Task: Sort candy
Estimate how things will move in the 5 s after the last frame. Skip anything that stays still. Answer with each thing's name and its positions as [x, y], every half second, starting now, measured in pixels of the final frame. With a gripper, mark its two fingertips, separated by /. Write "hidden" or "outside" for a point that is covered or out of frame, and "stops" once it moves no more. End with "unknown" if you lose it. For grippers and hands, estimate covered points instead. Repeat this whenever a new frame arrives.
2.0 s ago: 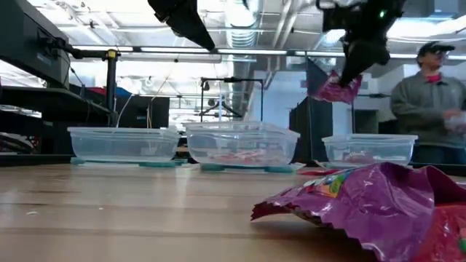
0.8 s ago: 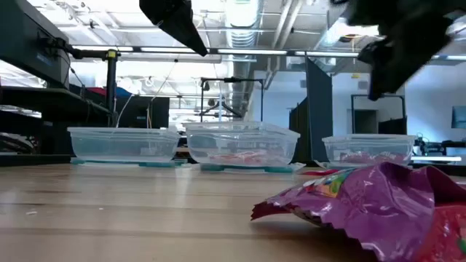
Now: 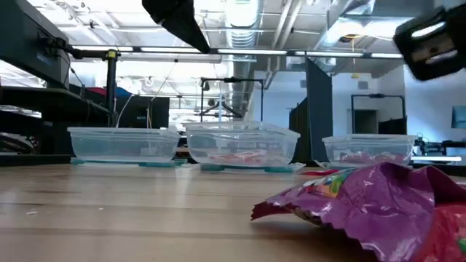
red candy packet: hidden hidden [438, 51] [371, 113] [375, 154] [374, 155] [374, 155] [374, 155] hidden [374, 155] [374, 155]
purple candy packet: [371, 206] [371, 206] [371, 206] [371, 206] [371, 206] [374, 204] [380, 200] [386, 196] [377, 175] [335, 100] [346, 111]
red candy packet: [441, 236] [441, 236] [441, 236] [441, 236] [441, 236] [439, 236] [435, 236] [431, 236] [438, 248] [428, 240] [427, 239]
right gripper: outside outside [437, 40]/[447, 42] [373, 95]/[377, 95] [357, 86]/[366, 88] [338, 80]/[363, 85] [341, 124]/[390, 124] [344, 168]/[417, 163] [351, 157]/[404, 154] [337, 93]/[350, 94] [345, 95]/[350, 96]

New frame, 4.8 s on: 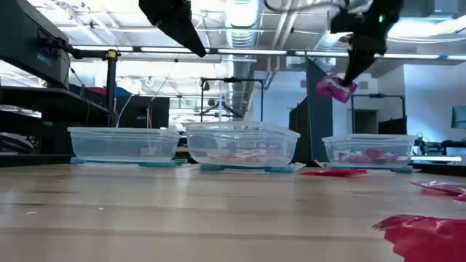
purple candy packet: [336, 87] [360, 146] [357, 152] [357, 153] stops
red candy packet: [427, 239] [427, 239] [427, 239] [427, 239] [427, 239] [374, 176] [309, 98] [262, 39] [288, 55] [309, 64] [311, 45]
left gripper: [202, 57]/[205, 55] [205, 55]/[209, 52] [210, 35]/[215, 34] [285, 72]/[291, 68] outside outside outside [242, 37]/[249, 34] [270, 57]/[276, 53] [293, 68]/[298, 64] [295, 48]/[299, 44]
right gripper: [342, 84]/[347, 86] [350, 110]/[354, 111] [349, 84]/[353, 86] [338, 59]/[341, 62] outside outside outside [336, 54]/[338, 58] [331, 54]/[334, 60] [324, 51]/[329, 58] [311, 38]/[315, 47]

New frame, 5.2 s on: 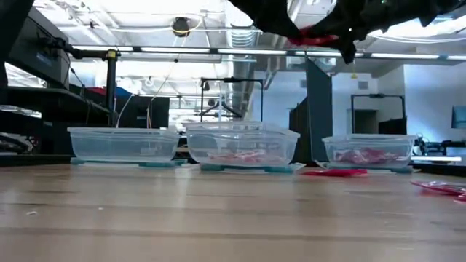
red candy packet: [312, 37] [321, 60] [351, 107] [358, 152] stops
pink candy packet: [334, 172] [334, 172] [334, 172] [334, 172] [331, 170] [322, 140] [314, 74] [307, 29] [309, 16] stops
left gripper: [296, 40]/[300, 36] [261, 66]/[265, 63] [219, 65]/[224, 63] [217, 60]/[221, 57] [212, 58]/[216, 56] [218, 52]/[223, 48] [249, 36]/[256, 30] [276, 11]/[280, 5] [280, 11]/[284, 1] [285, 10]/[289, 2] [291, 9]/[294, 2]
right gripper: [306, 33]/[310, 42] [315, 59]/[319, 63] [345, 107]/[350, 109] [343, 114]/[349, 114] [337, 143]/[343, 144] [329, 148]/[335, 150] [316, 84]/[321, 88] [307, 39]/[311, 45] [308, 25]/[312, 31] [307, 21]/[310, 28] [305, 18]/[309, 25]

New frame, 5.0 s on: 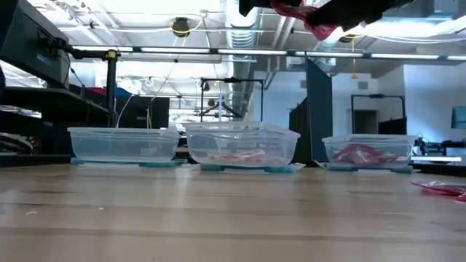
pink candy packet: [306, 15] [307, 14] [308, 13] [309, 11] [293, 23] [218, 72] [163, 86] [138, 126] [127, 154] stops
pink candy packet: [441, 188] [441, 188] [441, 188] [441, 188] [441, 188] [441, 188] [441, 188] [441, 188] [441, 188] [440, 188] [424, 170]
pink candy packet: [462, 198] [462, 198] [462, 198] [462, 198] [462, 198] [462, 198] [462, 198] [462, 198] [462, 198] [462, 199] [449, 188]
left gripper: [291, 9]/[294, 2] [292, 9]/[295, 2] [292, 10]/[295, 2] [293, 6]/[296, 1] [281, 17]/[285, 14] [214, 70]/[219, 67] [162, 84]/[167, 82] [175, 70]/[181, 69] [191, 52]/[197, 49] [189, 41]/[193, 38] [189, 40]/[193, 38]
right gripper: [305, 18]/[309, 25] [305, 18]/[308, 24] [304, 17]/[308, 24] [303, 16]/[307, 22] [306, 18]/[310, 25] [314, 32]/[317, 37] [315, 37]/[318, 42] [321, 38]/[321, 47] [361, 84]/[362, 91] [430, 166]/[439, 167] [423, 168]/[433, 170]

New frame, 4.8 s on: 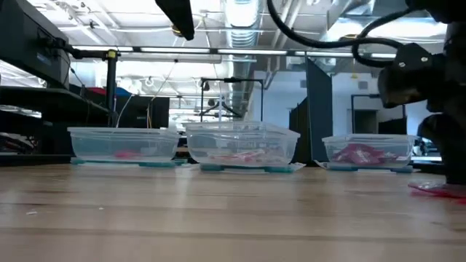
pink candy packet: [439, 189] [400, 141] [272, 61] [186, 57] [148, 75] [143, 99] [142, 123] [142, 148] [142, 153] stops
pink candy packet: [462, 199] [430, 170] [417, 192] [415, 196] [415, 196] [415, 196] [415, 196] [415, 196] [411, 190] [377, 161] [200, 78]
right gripper: [451, 186]/[463, 189] [379, 140]/[387, 142] [260, 55]/[264, 59] [179, 51]/[182, 56] [147, 42]/[147, 73] [209, 54]/[216, 77] [292, 72]/[309, 78] [374, 90]/[402, 78] [406, 144]/[435, 150] [392, 170]/[401, 173] [201, 71]/[204, 80]

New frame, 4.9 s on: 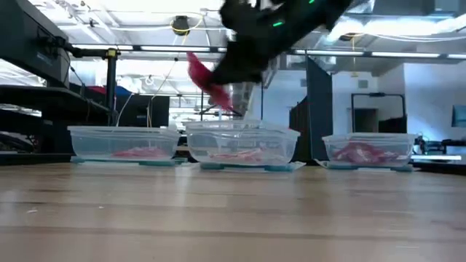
pink candy packet: [209, 82] [166, 63] [153, 105] [144, 147] [137, 154] stops
pink candy packet: hidden hidden hidden hidden hidden hidden hidden hidden [155, 83] [145, 124] [138, 153]
right gripper: [209, 78]/[213, 83] [168, 42]/[166, 66] [166, 50]/[169, 66] [235, 36]/[246, 31] [367, 25]/[380, 19] outside outside outside [165, 49]/[156, 79] [172, 62]/[172, 76] [225, 69]/[238, 70]

